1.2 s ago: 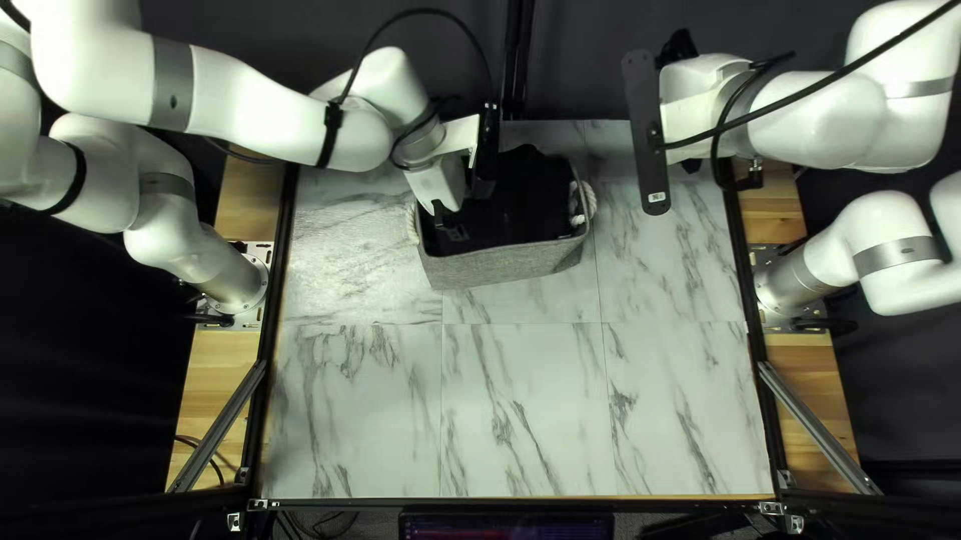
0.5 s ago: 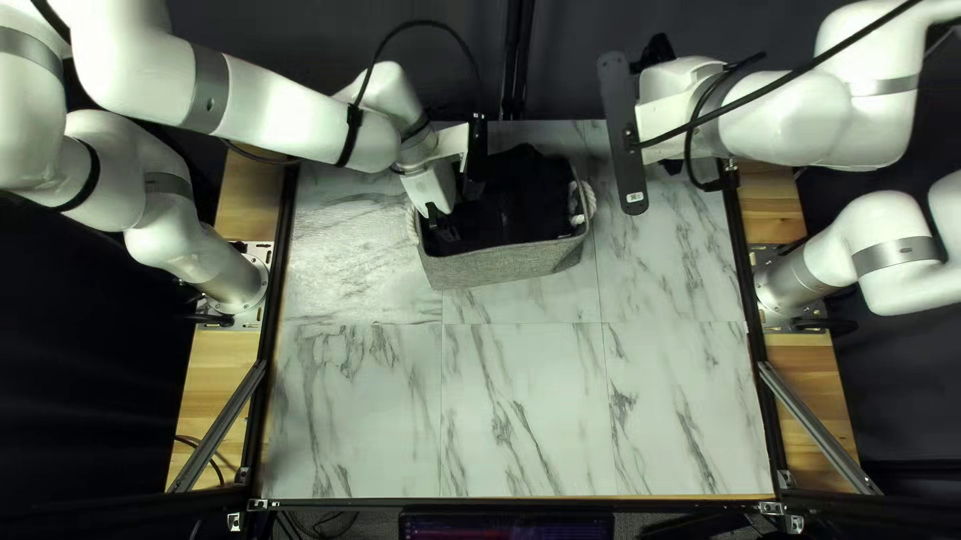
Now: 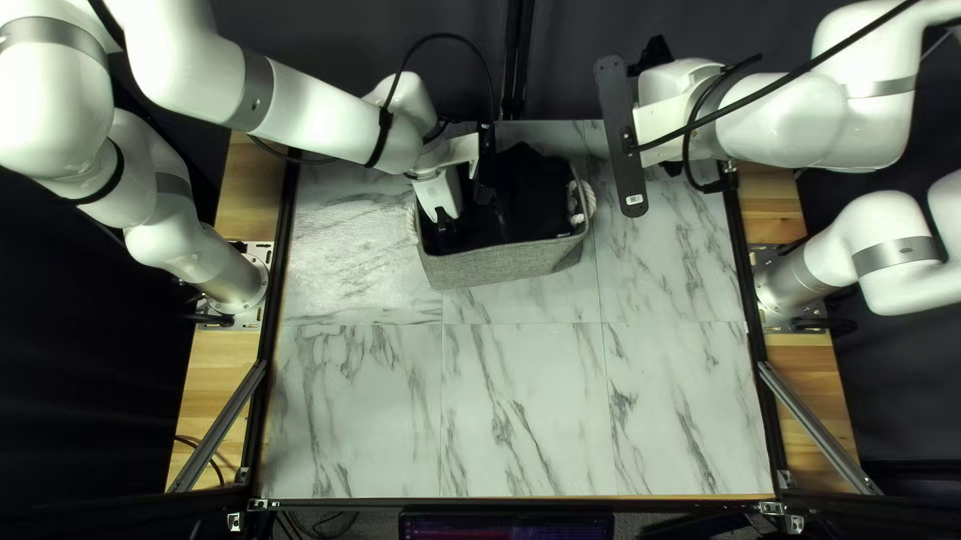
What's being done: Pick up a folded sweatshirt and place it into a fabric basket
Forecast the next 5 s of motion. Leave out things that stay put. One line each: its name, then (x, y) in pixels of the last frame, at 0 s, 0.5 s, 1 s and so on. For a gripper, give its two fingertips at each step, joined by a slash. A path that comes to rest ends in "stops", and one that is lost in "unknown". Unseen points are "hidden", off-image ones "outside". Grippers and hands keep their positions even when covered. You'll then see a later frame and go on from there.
left gripper: (447, 246)/(456, 243) (471, 221)/(480, 218) (494, 196)/(503, 193) (516, 197)/(525, 194) (524, 214)/(533, 212) (496, 229)/(506, 225) (455, 241)/(465, 237) (417, 259)/(428, 255) (381, 286)/(393, 282) (346, 312)/(359, 309) (324, 328)/(338, 326)
right gripper: (670, 174)/(662, 139) (690, 165)/(685, 131) (711, 156)/(708, 123) (724, 154)/(721, 121) (721, 154)/(718, 121) (714, 157)/(710, 123) (708, 160)/(702, 126) (705, 150)/(699, 119) (706, 122)/(701, 101) (708, 95)/(703, 82) (709, 78)/(704, 71)

